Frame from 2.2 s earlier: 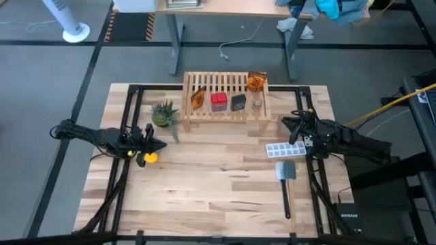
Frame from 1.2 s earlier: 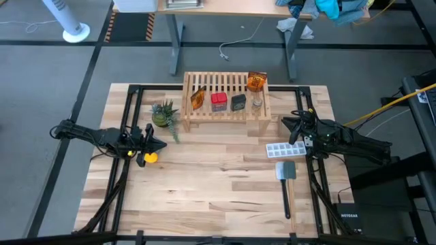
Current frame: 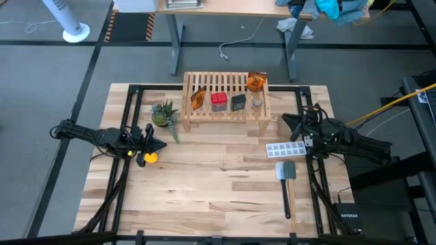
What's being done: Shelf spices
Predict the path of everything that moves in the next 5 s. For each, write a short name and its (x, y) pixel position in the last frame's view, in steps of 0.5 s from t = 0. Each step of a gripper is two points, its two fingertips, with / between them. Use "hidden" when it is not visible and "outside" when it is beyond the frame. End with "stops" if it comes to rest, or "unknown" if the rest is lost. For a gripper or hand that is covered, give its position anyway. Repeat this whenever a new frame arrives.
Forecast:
small clear spice jar: (257, 104) (257, 104) (257, 104) (257, 104) (257, 104) (257, 104) (257, 104) (257, 104) (257, 104) (257, 105) (255, 118)
robot's left gripper: (167, 145)/(167, 145) (167, 141)/(167, 141) (167, 140)/(167, 140) (167, 136)/(167, 136) stops
robot's right gripper: (282, 116)/(284, 114) (284, 113)/(286, 112) (280, 120)/(282, 117) (270, 119)/(276, 112) (269, 115)/(276, 106) (265, 114)/(272, 104) (263, 108)/(269, 100) (257, 109)/(262, 100) (253, 108)/(257, 100) (253, 109)/(256, 102) (251, 121)/(253, 114)

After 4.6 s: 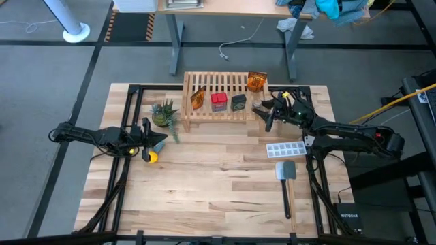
small clear spice jar: (257, 105) (255, 121) (234, 146) (214, 156) (202, 156) (198, 154) (196, 151) stops
robot's left gripper: (167, 136)/(167, 136) (167, 136)/(167, 136) (167, 136)/(167, 136) (168, 140)/(168, 140) (172, 144)/(172, 144) stops
robot's right gripper: (253, 110)/(256, 104) (251, 126)/(253, 118) (236, 150)/(239, 142) (208, 159)/(212, 151) (197, 160)/(201, 153) (194, 154)/(199, 148) (192, 151)/(199, 143) (188, 153)/(196, 143) (187, 149)/(195, 139) (189, 154)/(197, 142) (230, 141)/(240, 131)

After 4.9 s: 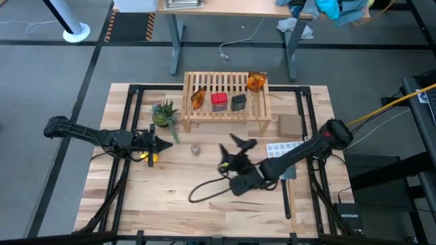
robot's right gripper: (222, 143)/(232, 133) (251, 126)/(264, 117) (260, 114)/(272, 106) (274, 123)/(286, 110) (281, 129)/(290, 118) (277, 134)/(286, 124) (268, 145)/(277, 135) (250, 157)/(257, 143) (240, 134)/(244, 120) (244, 112)/(250, 100) (245, 106)/(249, 94)

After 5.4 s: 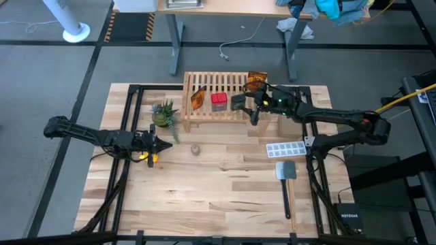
black spice tin: (238, 102) (238, 102) (238, 104) (234, 122) (230, 154) (221, 163) (208, 157) stops
robot's right gripper: (238, 107)/(242, 95) (235, 111)/(238, 99) (235, 109)/(236, 104) (232, 127)/(232, 123) (228, 159)/(228, 153) (218, 166)/(219, 161) (206, 161)/(207, 156) (204, 158)/(205, 154) (205, 164)/(207, 151) (206, 162)/(208, 149) (215, 158)/(217, 143)

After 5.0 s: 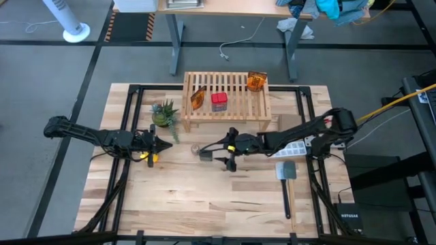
red-lidded spice tin: (219, 102) (219, 102) (219, 102) (219, 102) (218, 103) (217, 104) (222, 122) (229, 153) (228, 158) (224, 156) (222, 156)
robot's left gripper: (172, 145)/(172, 145) (172, 141)/(172, 141) (171, 133)/(171, 133) (173, 129)/(173, 129) (176, 131)/(176, 131) (177, 133)/(177, 133) stops
robot's right gripper: (215, 158)/(217, 143) (224, 139)/(228, 123) (225, 115)/(232, 101) (223, 105)/(229, 91) (216, 110)/(220, 97) (216, 109)/(218, 101) (222, 128)/(222, 120) (232, 160)/(233, 152) (233, 166)/(236, 158) (225, 163)/(227, 156) (219, 160)/(221, 153)

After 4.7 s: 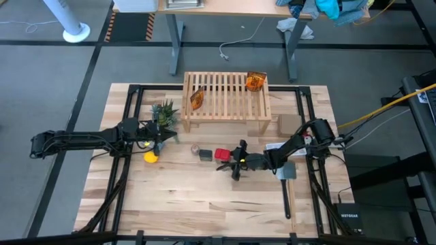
orange spice pouch: (198, 99) (198, 99) (198, 99) (198, 99) (198, 99) (198, 99) (198, 99) (198, 99) (198, 99) (180, 113) (170, 139)
robot's left gripper: (177, 134)/(177, 134) (177, 136)/(177, 136) (177, 134)/(177, 134) (177, 133)/(177, 133) (181, 124)/(181, 124) (186, 117)/(186, 117) (184, 100)/(189, 109) (194, 97)/(199, 105) (198, 100)/(198, 101) (181, 113)/(182, 115) (168, 143)/(168, 145)
robot's right gripper: (222, 161)/(224, 154) (219, 162)/(222, 152) (220, 167)/(223, 153) (220, 164)/(223, 149) (222, 161)/(225, 145) stops

